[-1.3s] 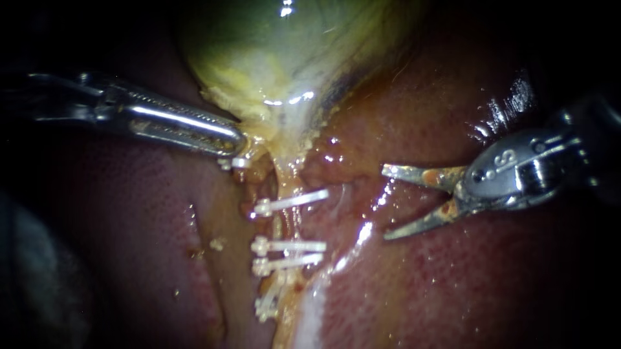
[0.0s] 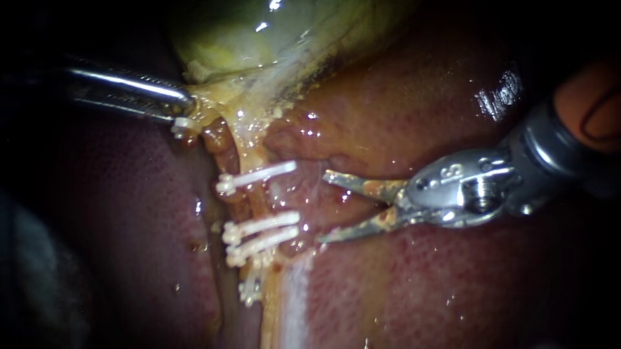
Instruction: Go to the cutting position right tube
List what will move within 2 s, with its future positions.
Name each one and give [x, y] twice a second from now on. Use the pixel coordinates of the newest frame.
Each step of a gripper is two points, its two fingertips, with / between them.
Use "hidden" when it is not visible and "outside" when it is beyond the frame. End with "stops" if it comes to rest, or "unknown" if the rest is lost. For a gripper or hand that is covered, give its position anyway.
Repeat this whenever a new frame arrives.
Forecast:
right gripper: [323, 175]/[317, 240] [295, 178]/[283, 237] [275, 181]/[263, 236] [243, 183]/[233, 233] [211, 185]/[204, 231]

